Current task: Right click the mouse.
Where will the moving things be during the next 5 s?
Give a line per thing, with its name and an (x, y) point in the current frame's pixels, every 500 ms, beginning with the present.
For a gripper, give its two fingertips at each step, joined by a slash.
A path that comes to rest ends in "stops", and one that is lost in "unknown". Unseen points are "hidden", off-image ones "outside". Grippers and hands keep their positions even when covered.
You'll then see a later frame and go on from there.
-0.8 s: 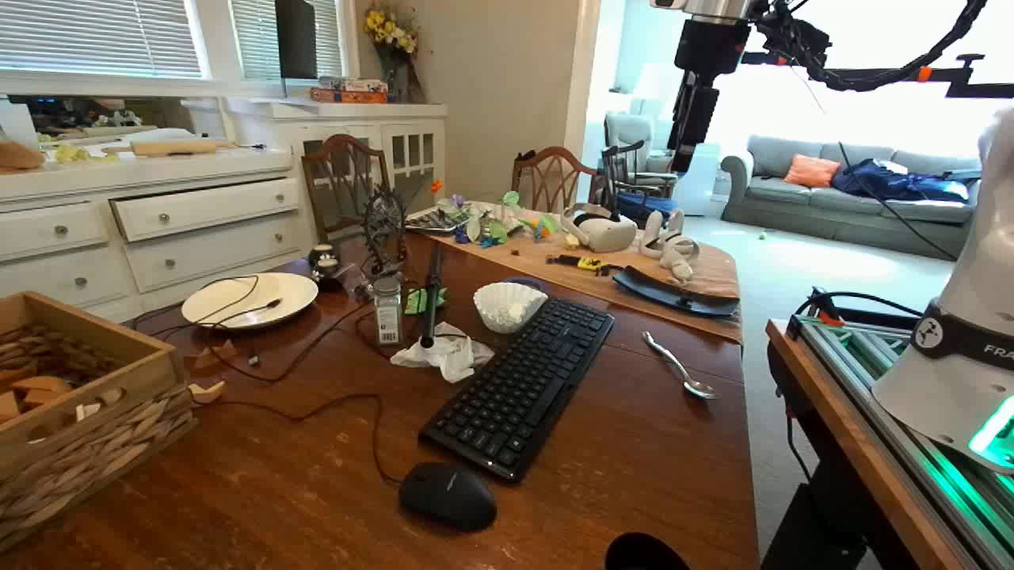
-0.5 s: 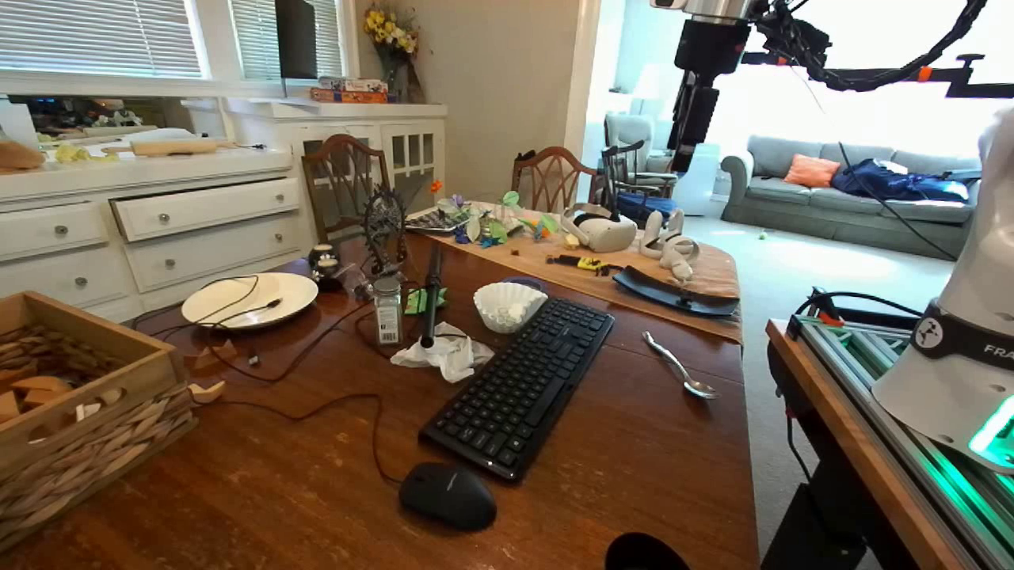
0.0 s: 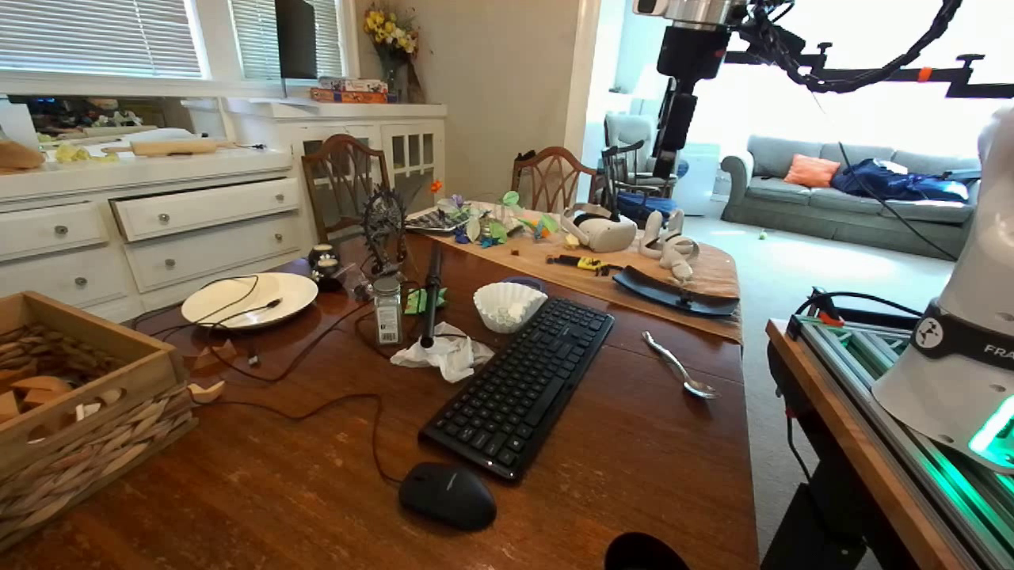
gripper: (656, 159)/(658, 178) (578, 238)/(575, 246) (504, 314)/(504, 314) (479, 366)/(478, 367) (474, 370)/(473, 370) (463, 392)/(462, 393) (448, 440)/(448, 441) (430, 462)/(430, 463) stops

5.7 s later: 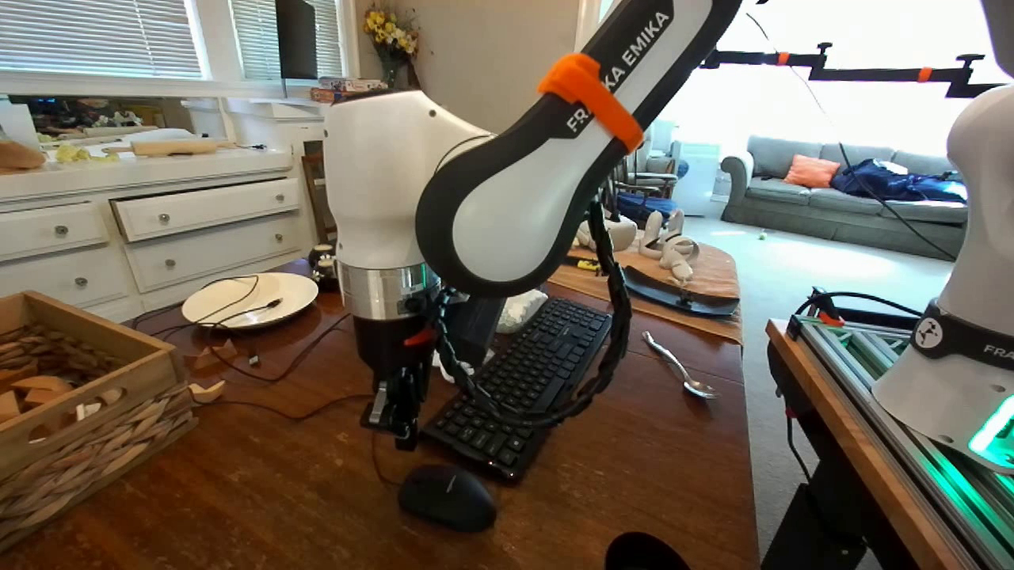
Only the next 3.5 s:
gripper: (407, 445)/(407, 445) (411, 453)/(411, 454) (417, 466)/(417, 467) (415, 465)/(415, 466) (402, 429)/(399, 434) (455, 369)/(436, 406) (551, 296)/(538, 340) (590, 246)/(587, 280)

